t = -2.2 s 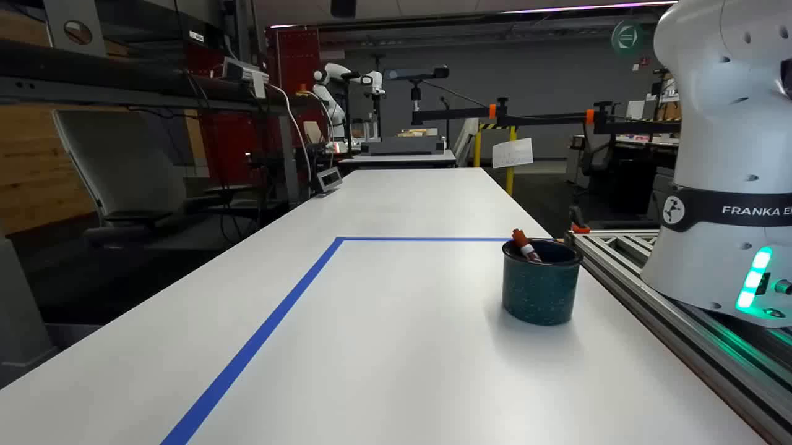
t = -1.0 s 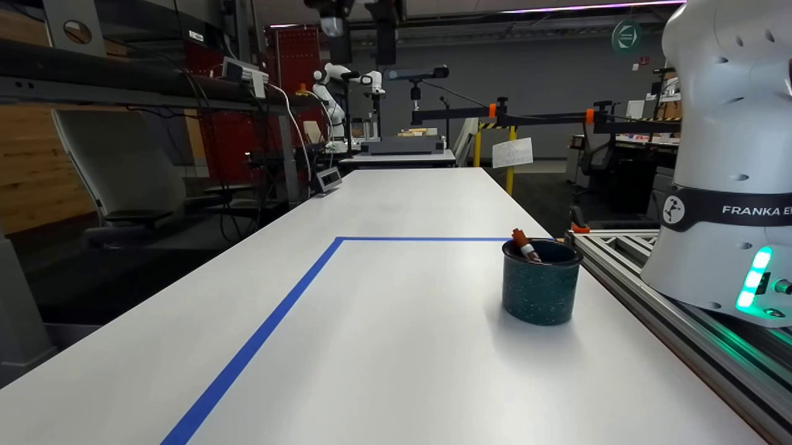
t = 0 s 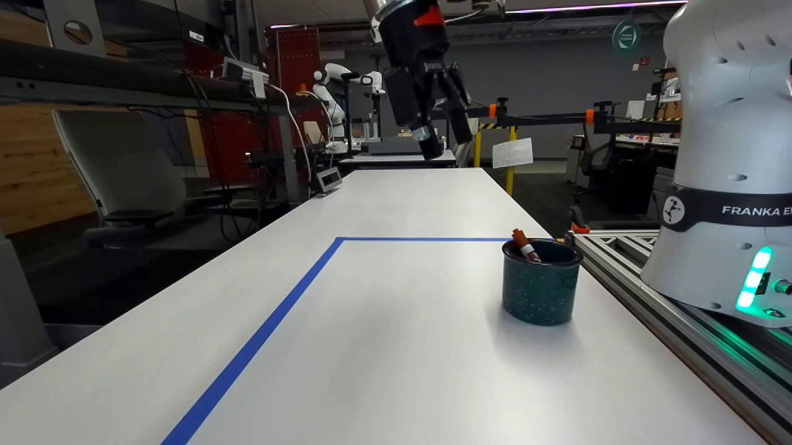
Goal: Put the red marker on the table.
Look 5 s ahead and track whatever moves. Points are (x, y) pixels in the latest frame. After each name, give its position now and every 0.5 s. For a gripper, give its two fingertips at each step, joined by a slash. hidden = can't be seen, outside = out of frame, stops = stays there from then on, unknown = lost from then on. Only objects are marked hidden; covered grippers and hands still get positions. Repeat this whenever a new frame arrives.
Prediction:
gripper: (463, 143)/(435, 157) (467, 163)/(438, 177) (480, 177)/(455, 195) (491, 189)/(469, 208) (498, 191)/(475, 210) (515, 197)/(494, 217) (520, 204)/(500, 224) (518, 222)/(508, 233) (517, 229)/(512, 234) stops

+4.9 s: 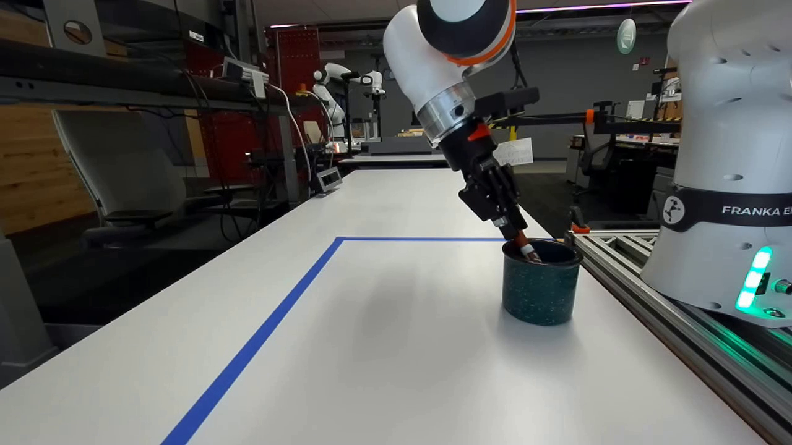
red marker: (537, 263) (538, 263) (538, 263) (504, 241) (470, 219) (438, 202) (437, 254) (434, 288) (427, 290) stops
gripper: (520, 229)/(513, 238) (521, 233)/(515, 240) (521, 235)/(517, 239) (518, 211)/(514, 215) (487, 162)/(480, 164) (431, 174)/(421, 175) (422, 239)/(412, 240) (425, 270)/(417, 272) (413, 269)/(403, 273) (428, 249)/(401, 263) (433, 224)/(416, 243)

